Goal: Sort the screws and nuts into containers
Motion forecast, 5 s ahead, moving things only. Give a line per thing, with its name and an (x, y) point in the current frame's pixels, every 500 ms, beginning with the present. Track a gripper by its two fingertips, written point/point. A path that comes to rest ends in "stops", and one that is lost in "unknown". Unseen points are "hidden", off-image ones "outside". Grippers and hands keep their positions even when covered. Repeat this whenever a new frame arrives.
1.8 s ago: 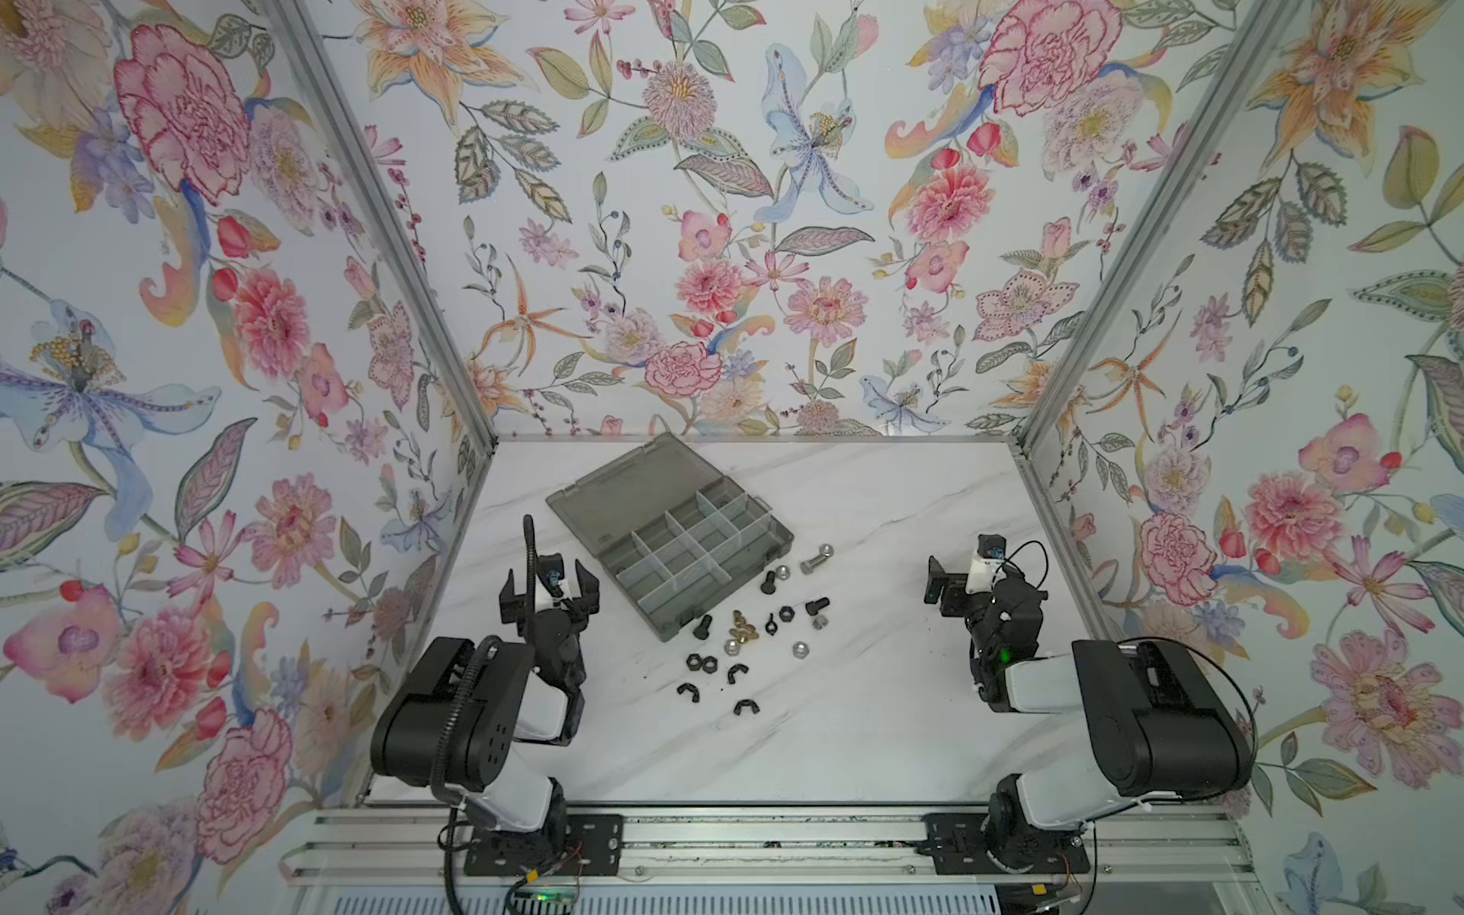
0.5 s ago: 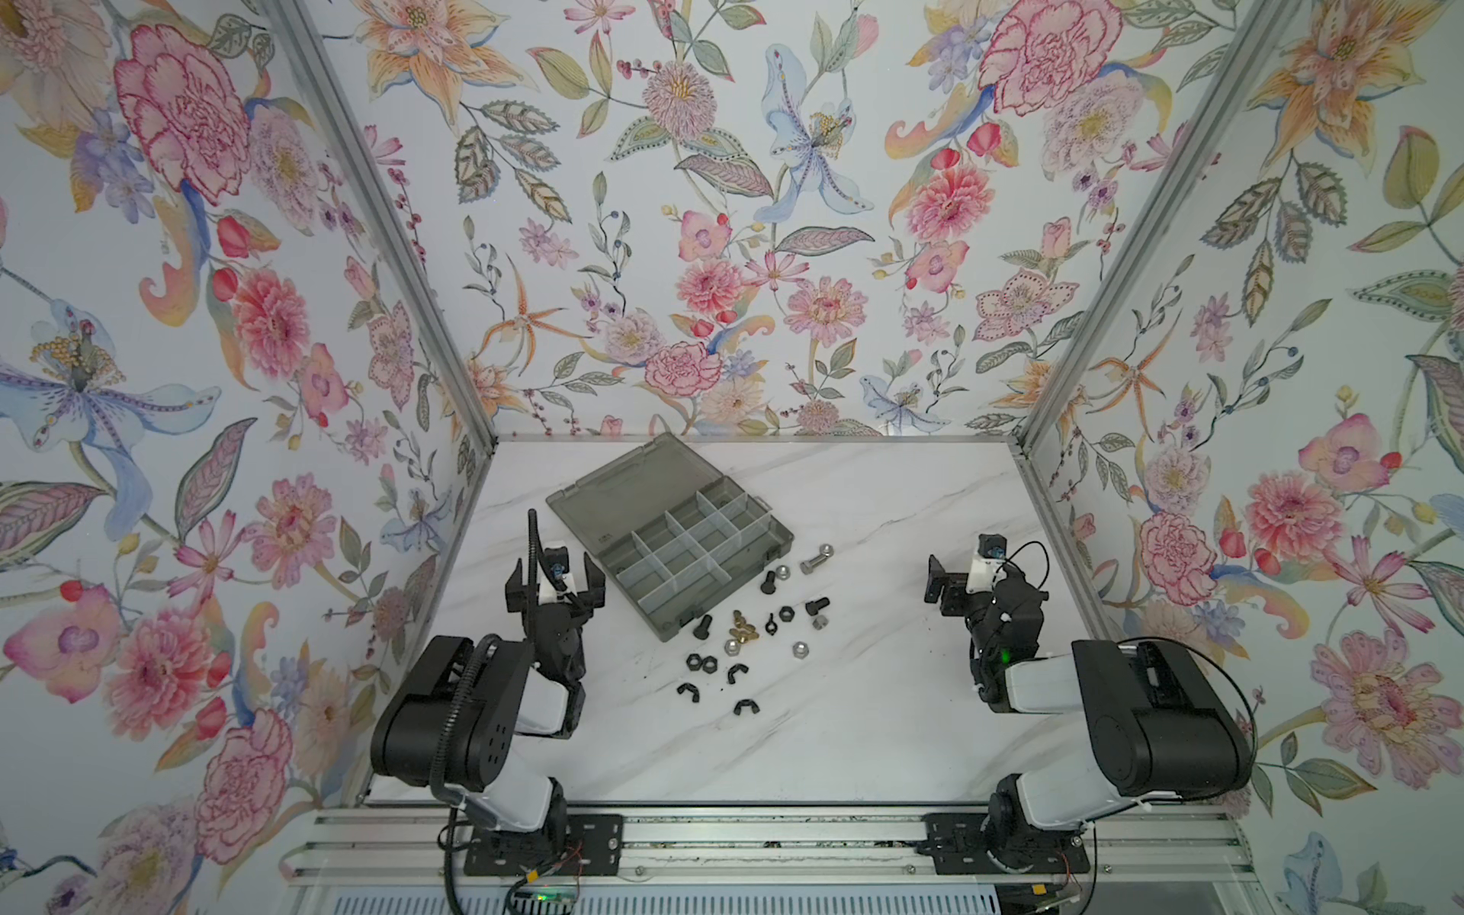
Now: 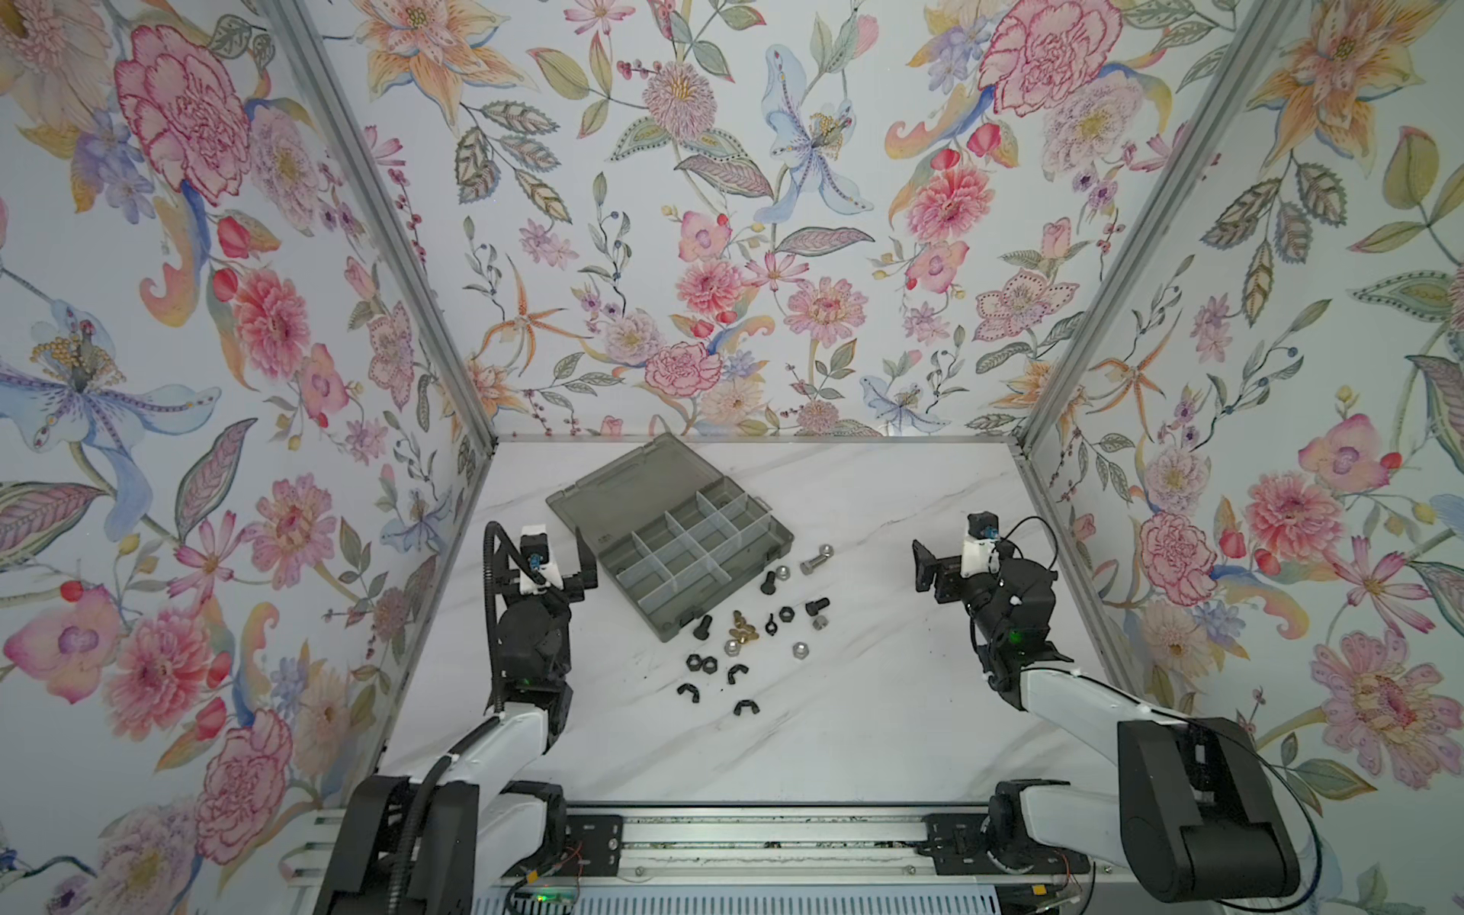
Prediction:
brass wing nut: (739, 620) (739, 620) (739, 620) (739, 620) (739, 620) (739, 620) (739, 620) (739, 620) (739, 620) (735, 610) (717, 587)
robot's left gripper: (509, 536)/(577, 530) (541, 556)/(603, 550) (570, 582)/(624, 571) (578, 599)/(630, 586) (594, 599)/(644, 589) stops
robot's right gripper: (915, 544)/(971, 535) (824, 588)/(864, 550) (772, 607)/(809, 573) (751, 614)/(781, 596) (736, 614)/(759, 603) (731, 620)/(750, 612) (732, 624)/(749, 616) (734, 621)/(746, 616) (735, 620)/(742, 617) (736, 617)/(739, 616) (720, 588)/(723, 586)

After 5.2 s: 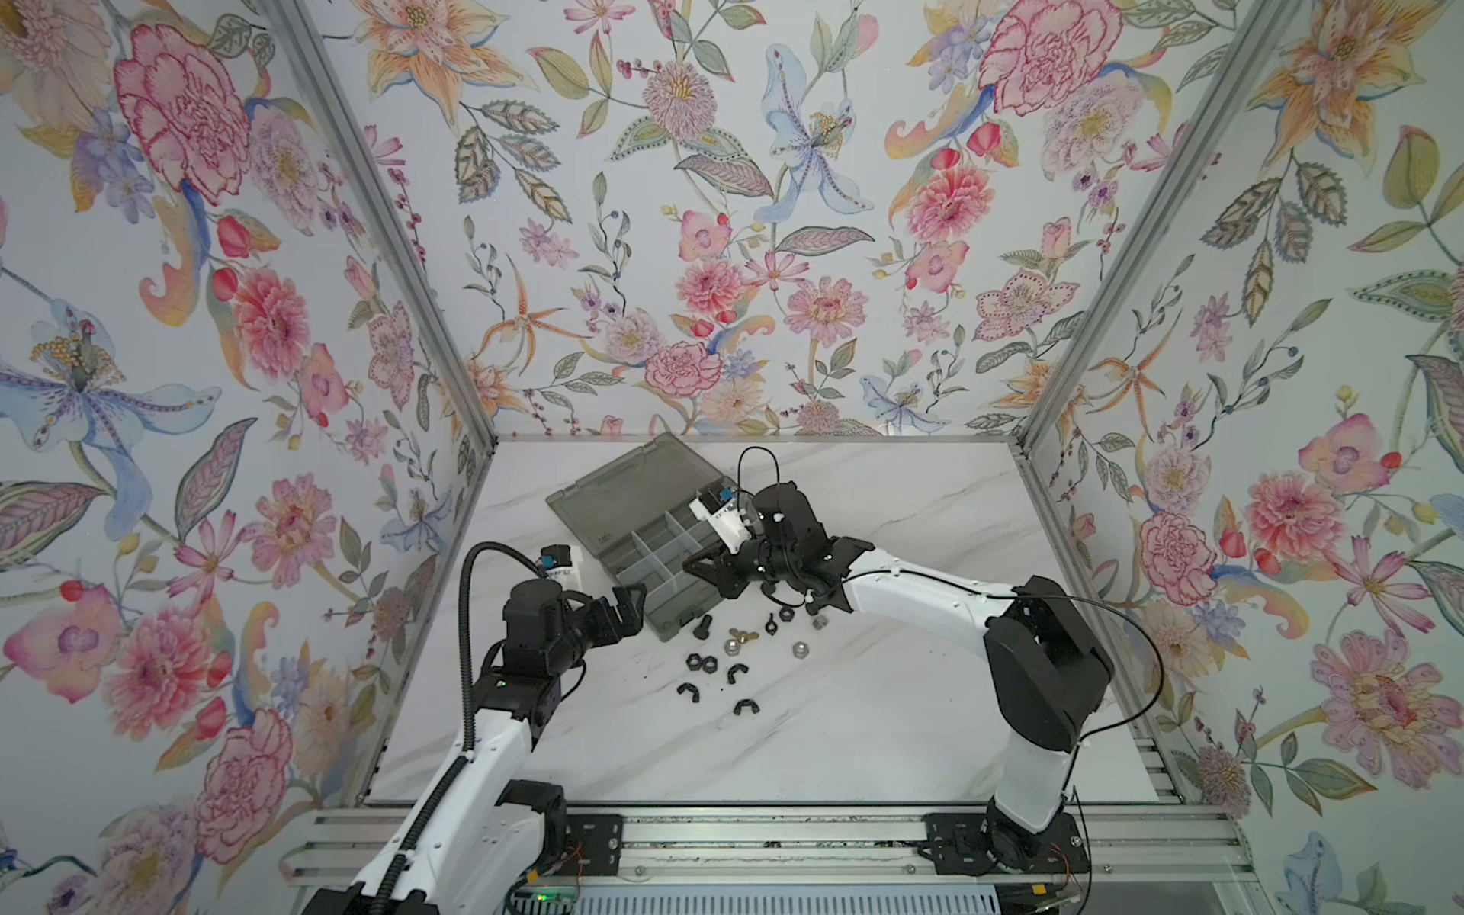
brass wing nut: (686, 567) (657, 564) (646, 572) (643, 586) stops
robot's right gripper: (685, 567)/(688, 564) (650, 565)/(652, 562) (640, 567)/(643, 565) (636, 574)/(647, 565) (669, 573)/(682, 559) (744, 636)/(757, 614) (752, 650)/(761, 629) (744, 650)/(752, 629) (740, 647)/(747, 628) stops

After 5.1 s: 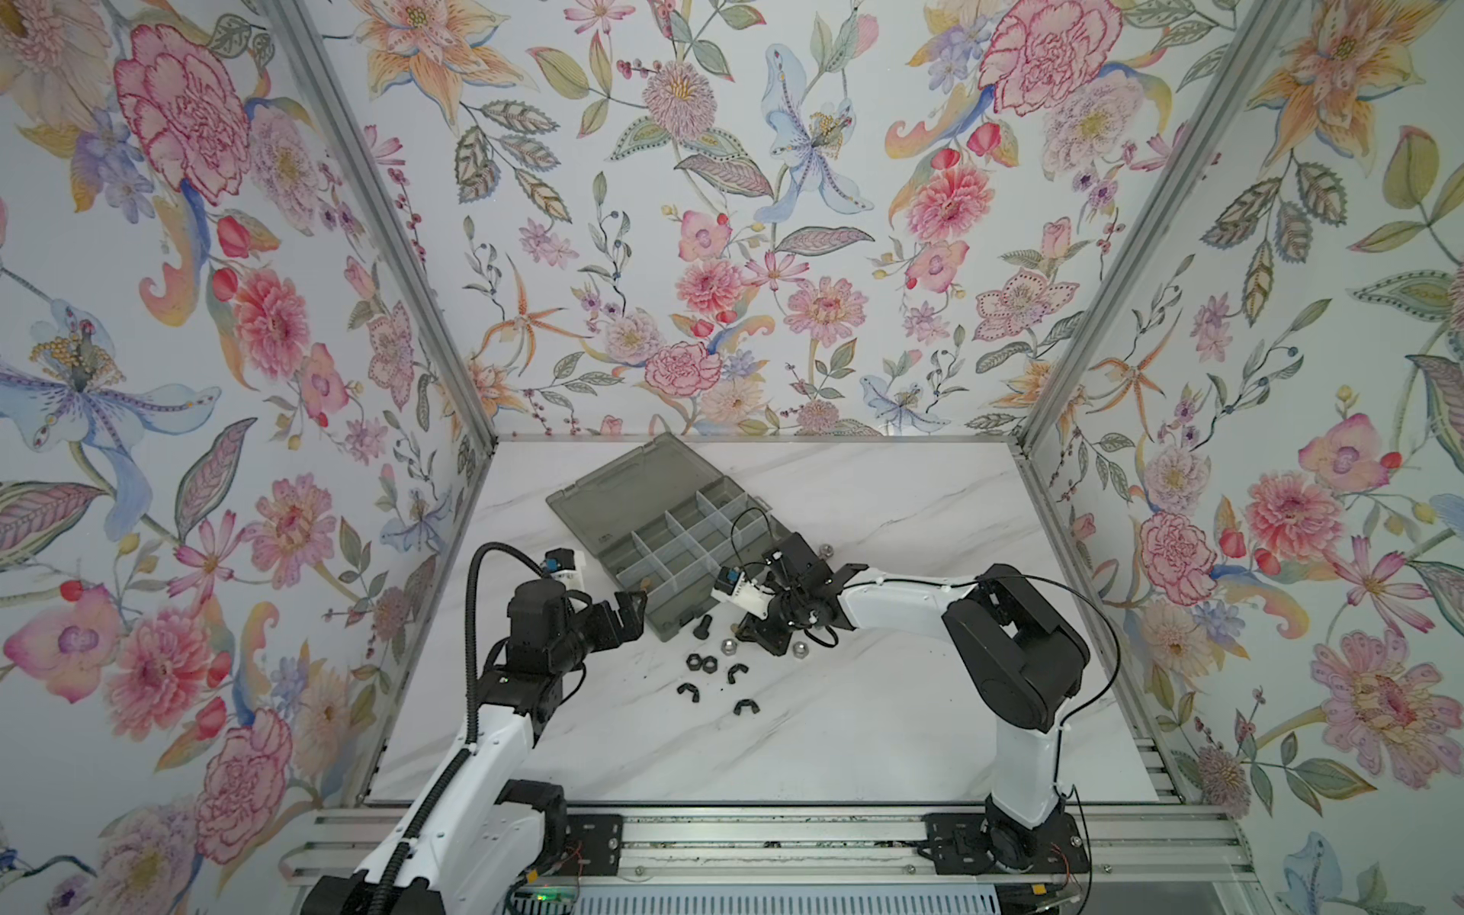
brass wing nut: (741, 631) (697, 588) (653, 546) (638, 563) (641, 569) (643, 579) (645, 591) stops
robot's right gripper: (739, 636)/(740, 632) (715, 590)/(717, 586) (654, 537)/(657, 533) (634, 562)/(637, 558) (638, 567)/(640, 564) (638, 578)/(644, 571) (648, 587)/(658, 574) (687, 594)/(699, 575) (740, 666)/(751, 644) (751, 700)/(759, 675) (747, 708)/(753, 684)

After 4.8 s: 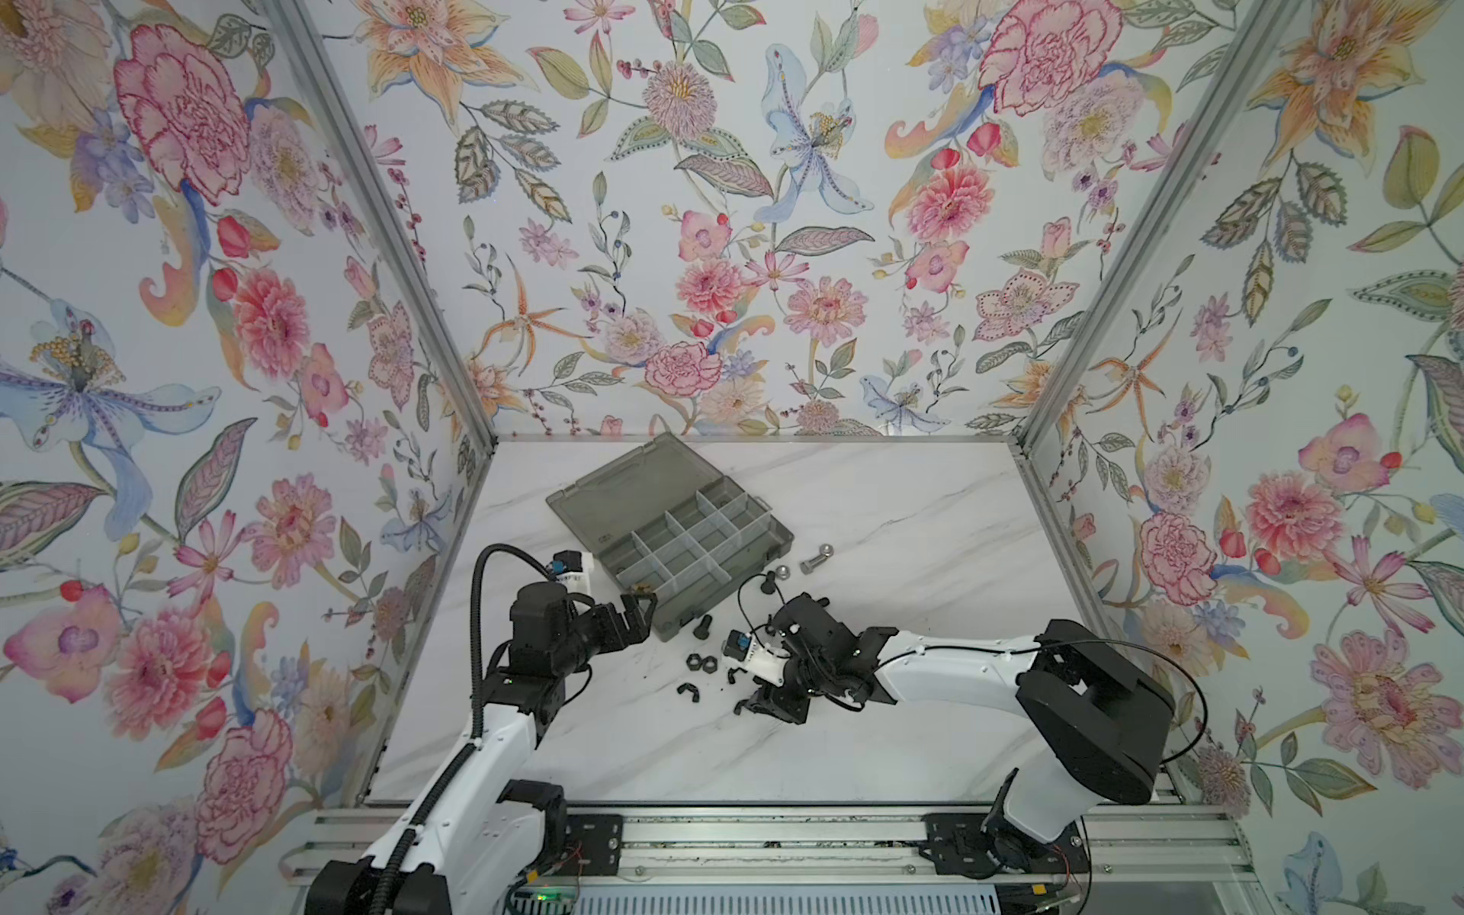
black wing nut: (746, 707) (746, 707) (743, 702) (743, 688) (706, 621) (661, 562) (649, 559) (651, 566) (664, 561) (677, 553) (681, 559)
robot's right gripper: (749, 708)/(756, 683) (745, 707)/(752, 684) (743, 704)/(748, 689) (741, 695)/(741, 692) (712, 621)/(713, 618) (653, 551)/(654, 549) (645, 560)/(646, 559) (646, 565)/(647, 564) (666, 557)/(667, 556) (676, 546)/(678, 545) (676, 551)/(685, 543)

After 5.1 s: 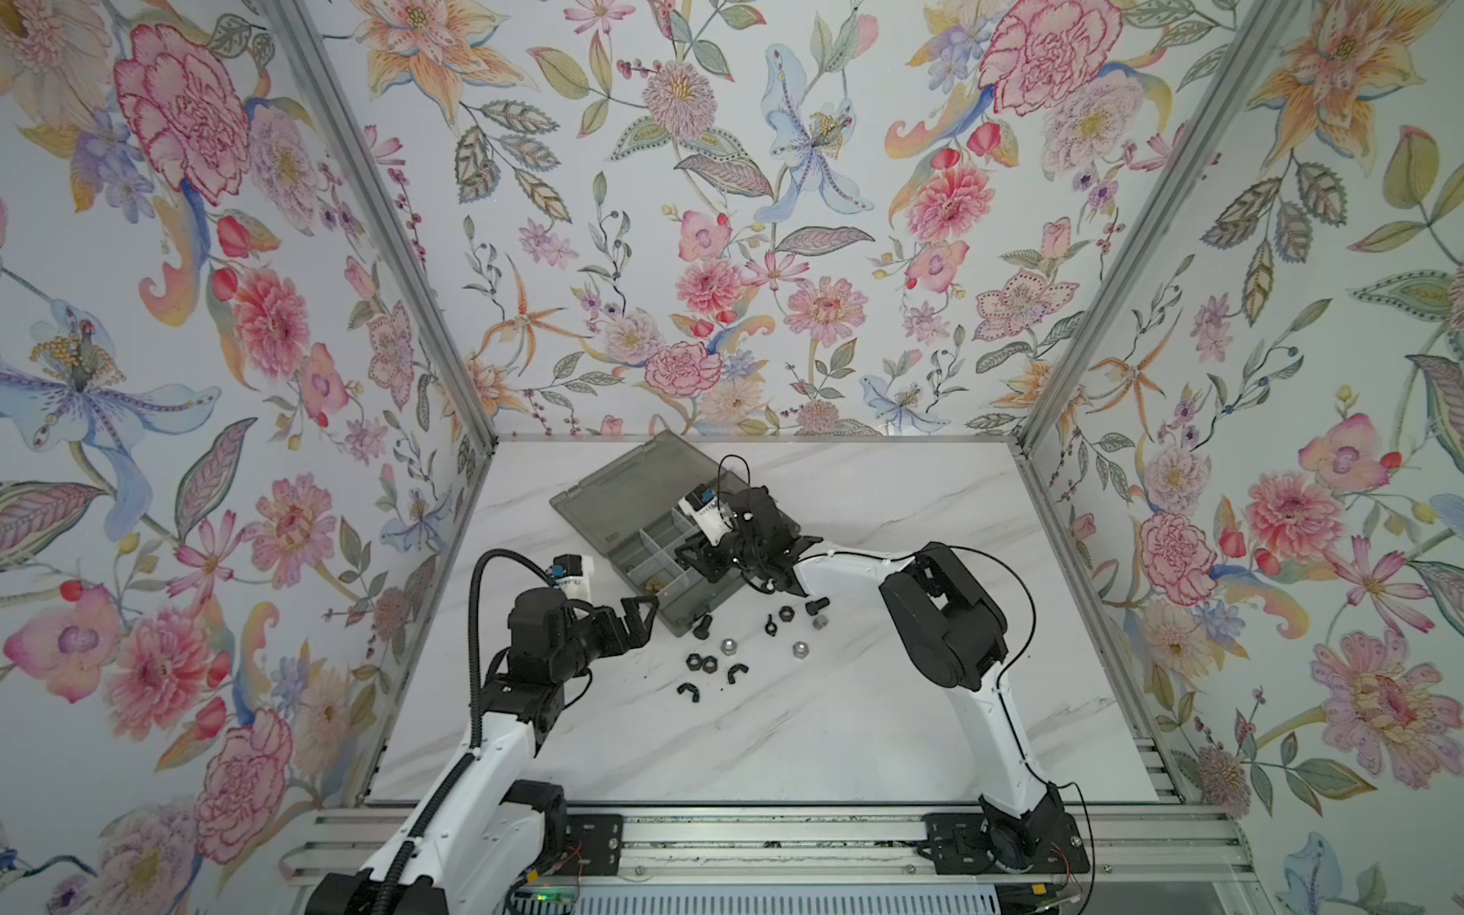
robot's right gripper: (676, 551)/(686, 543) (698, 550)/(710, 537) (743, 651)/(754, 634) (740, 676)/(751, 657) (726, 681)/(736, 661) (706, 690)/(717, 671) (699, 691)/(710, 673) (692, 690)/(703, 672) (684, 692)/(695, 674) stops

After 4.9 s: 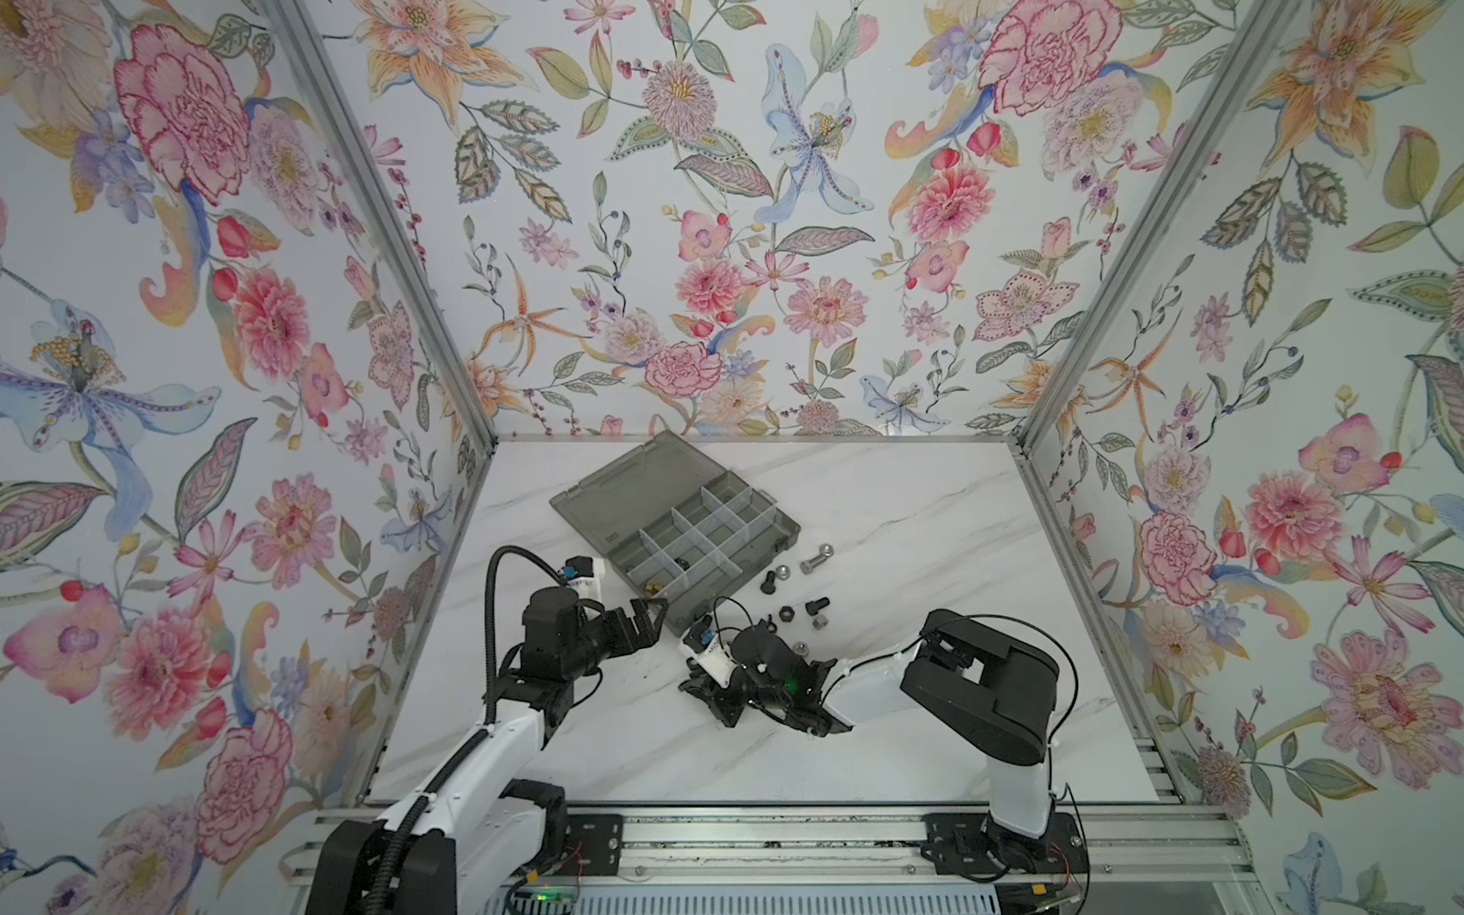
black wing nut: (689, 689) (693, 684) (701, 625) (697, 565) (686, 547) (689, 544) (686, 552) stops
robot's right gripper: (686, 688)/(691, 679) (694, 681)/(695, 678) (703, 626)/(704, 625) (700, 557)/(702, 555) (688, 544)/(689, 542) (689, 543)/(692, 541) (688, 547)/(697, 539) (717, 569)/(730, 554) (755, 628)/(770, 612) (752, 622)/(774, 613) (762, 628)/(784, 622)

